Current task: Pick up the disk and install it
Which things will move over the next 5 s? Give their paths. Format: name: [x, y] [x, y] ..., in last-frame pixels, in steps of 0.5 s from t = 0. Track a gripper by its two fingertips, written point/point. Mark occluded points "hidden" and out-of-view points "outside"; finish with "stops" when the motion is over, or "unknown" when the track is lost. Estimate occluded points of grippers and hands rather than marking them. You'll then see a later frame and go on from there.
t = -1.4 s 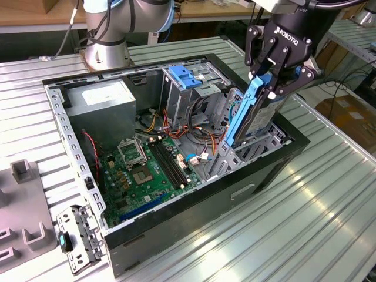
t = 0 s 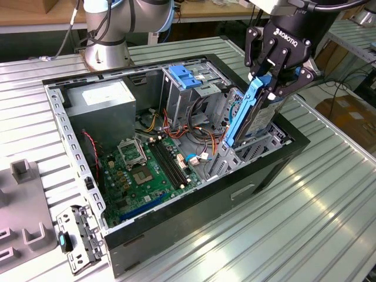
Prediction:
hard drive in blue caddy: [256, 112] [251, 122] [247, 132] [242, 142] [239, 150] stops
gripper: [252, 95]/[262, 105] [250, 98]/[260, 108] [248, 101]/[258, 111] [248, 101]/[258, 111] [246, 100]/[260, 113] [243, 106]/[257, 120] [246, 116]/[249, 120] [245, 123]/[245, 123] stops

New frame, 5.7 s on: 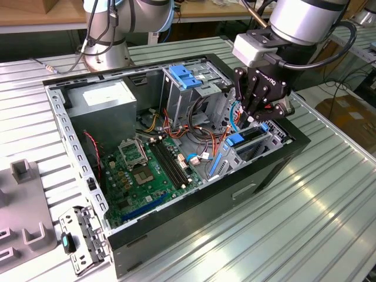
multicoloured SATA power cable: [246, 112] [246, 111] [246, 110] [247, 110] [248, 109] [250, 109] [251, 109] [252, 108] stops
gripper: [244, 124]/[244, 124] [248, 123]/[248, 123] [249, 122]/[249, 122] [252, 118]/[252, 118] [257, 115]/[257, 115] [264, 112]/[264, 112] [266, 111]/[266, 111] [270, 109]/[270, 109] [274, 106]/[274, 107] stops

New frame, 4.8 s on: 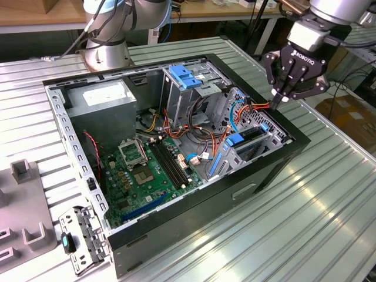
gripper: [274, 105]/[275, 105] [274, 104]/[275, 104] [273, 100]/[273, 100] [273, 96]/[273, 96] [271, 97]/[273, 98] [266, 97]/[277, 102] [265, 99]/[276, 103] [265, 101]/[276, 104] [265, 101]/[276, 104] [270, 101]/[273, 102] [271, 100]/[274, 101]

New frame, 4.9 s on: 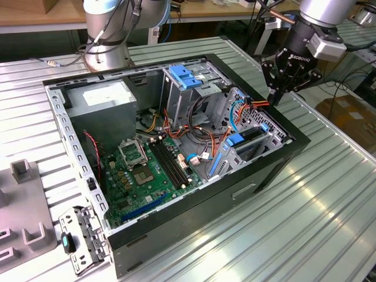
gripper: [271, 100]/[274, 101] [271, 100]/[273, 101] [270, 100]/[273, 101] [270, 100]/[273, 101] [268, 101]/[271, 102] [265, 102]/[268, 103] [265, 102]/[267, 103] [262, 103]/[265, 104] stops

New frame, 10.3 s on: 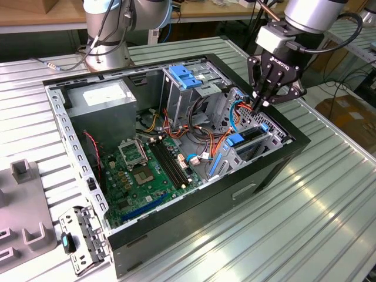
multicoloured SATA power cable: [244, 108] [244, 108] [244, 108] [244, 110] [245, 112] [245, 115] [245, 117] stops
gripper: [256, 108]/[258, 110] [256, 108]/[258, 110] [256, 108]/[258, 110] [255, 109]/[257, 111] [256, 113]/[259, 115] [258, 118]/[260, 120] [256, 120]/[259, 122] [256, 121]/[258, 123] [256, 122]/[258, 124] stops

